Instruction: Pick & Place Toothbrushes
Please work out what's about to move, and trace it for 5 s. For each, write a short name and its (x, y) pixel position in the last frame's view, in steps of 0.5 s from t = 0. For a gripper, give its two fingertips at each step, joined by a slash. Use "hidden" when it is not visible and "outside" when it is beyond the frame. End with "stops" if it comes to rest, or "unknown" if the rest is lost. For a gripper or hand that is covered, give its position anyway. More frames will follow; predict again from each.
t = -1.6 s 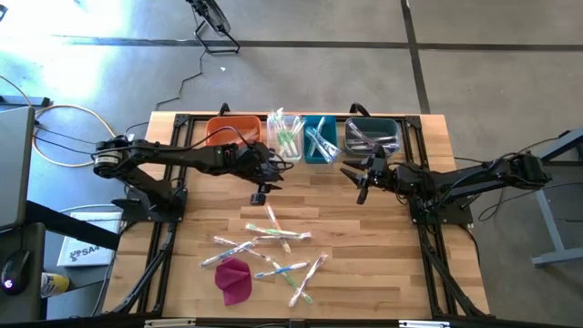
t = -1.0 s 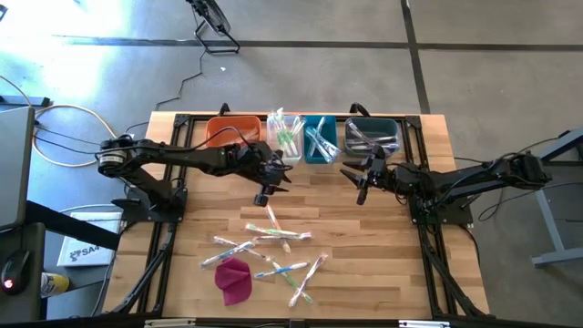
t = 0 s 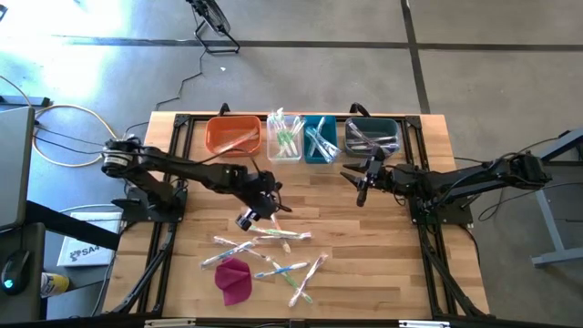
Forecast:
wrapped orange toothbrush: (278, 228) (278, 228) (278, 228) (279, 228) (281, 229) hidden hidden hidden (265, 178) (249, 163) (237, 151)
wrapped green toothbrush: (271, 231) (271, 231) (271, 231) (272, 231) (272, 230) (272, 225) (272, 220) stops
wrapped purple toothbrush: (284, 237) (284, 237) (284, 237) (286, 236) (288, 235) (294, 232) (299, 228) stops
robot's left gripper: (276, 213)/(271, 219) (278, 216)/(273, 222) (278, 218)/(273, 224) (276, 220)/(273, 224) (276, 224)/(275, 225) (291, 207)/(290, 208) (287, 189)/(287, 191) (281, 184)/(280, 186) (269, 181)/(269, 182) (243, 165)/(244, 166) (229, 152)/(230, 154)

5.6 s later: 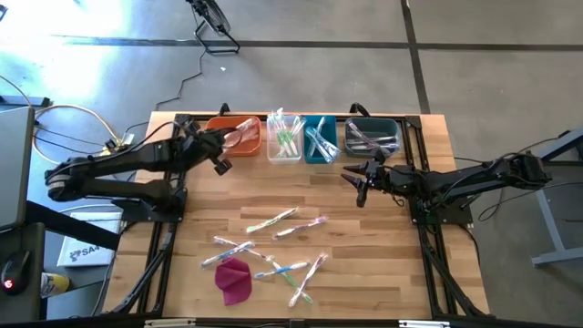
robot's left gripper: (222, 140)/(223, 141) (221, 137)/(222, 138) (225, 137)/(226, 138) (226, 138)/(226, 139) (226, 134)/(230, 139) (226, 133)/(230, 138) (240, 142)/(241, 145) (258, 168)/(258, 168) (262, 183)/(262, 183) (264, 192)/(264, 192) (264, 192)/(264, 193)

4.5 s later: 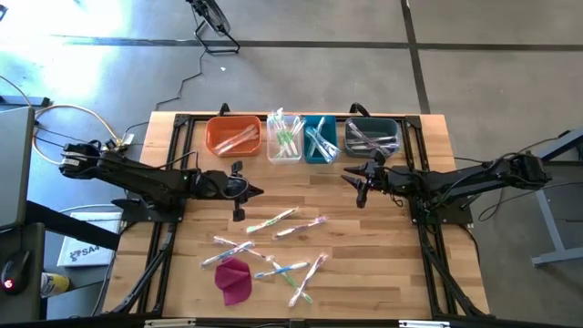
robot's left gripper: (264, 192)/(264, 192) (264, 192)/(264, 193) (263, 193)/(263, 193) (264, 191)/(264, 192) (257, 186)/(257, 186) (242, 183)/(242, 183) (235, 185)/(235, 185) stops
robot's right gripper: (341, 175)/(344, 170) (341, 175)/(344, 170) (341, 175)/(344, 170) (341, 175)/(344, 170) (341, 177)/(343, 172) (339, 182)/(340, 177) (330, 191)/(330, 185) (305, 202)/(305, 196) (305, 218)/(306, 212) (310, 228)/(310, 222) (309, 224)/(310, 218)

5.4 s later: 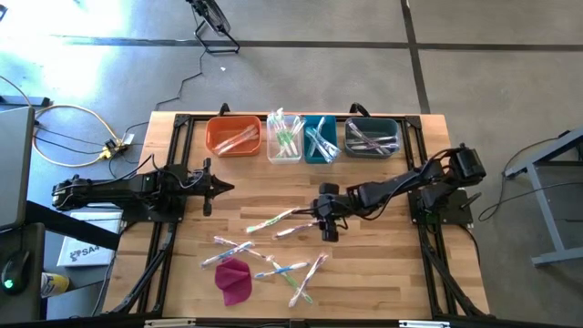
wrapped green toothbrush: (272, 220) (272, 220) (272, 220) (272, 219) (269, 207) stops
wrapped purple toothbrush: (301, 228) (301, 228) (301, 228) (301, 225) (303, 217) (320, 211) (349, 173) (369, 148) (372, 140) hidden hidden
robot's right gripper: (313, 225)/(313, 213) (322, 224)/(321, 214) (318, 226)/(318, 216) (316, 227)/(317, 219) (318, 226)/(318, 225) (335, 219)/(335, 218) (365, 180)/(365, 180) (386, 155)/(386, 155) (396, 144)/(396, 144) (385, 144)/(385, 144) (386, 138)/(386, 131)

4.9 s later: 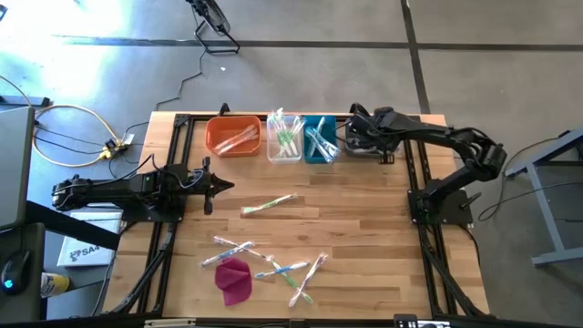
robot's right gripper: (386, 139)/(386, 135) (389, 123)/(389, 117) (363, 151)/(364, 147) (321, 188)/(322, 184) (309, 220)/(308, 215) (311, 243)/(310, 238) (310, 262)/(309, 257) (314, 267)/(313, 262) (318, 269)/(315, 258) stops

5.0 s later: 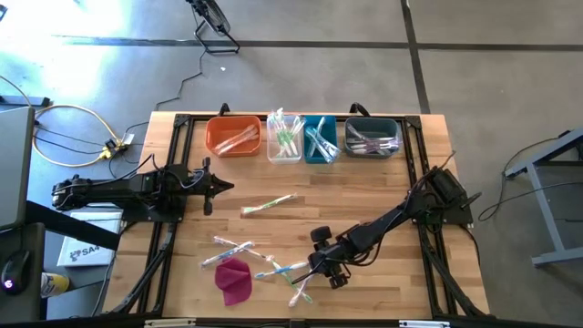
wrapped pale purple toothbrush: (308, 280) (303, 275) (301, 267) (303, 253) (313, 226) (329, 185) (346, 155) (361, 148) (365, 143) (366, 139) (367, 138)
robot's right gripper: (320, 271)/(316, 261) (319, 268)/(318, 265) (322, 269)/(321, 269) (324, 257)/(324, 256) (335, 229)/(335, 228) (351, 193)/(352, 192) (364, 164)/(365, 164) (376, 165)/(377, 165) (375, 162)/(376, 162) (375, 148)/(376, 148) (383, 150)/(384, 149)

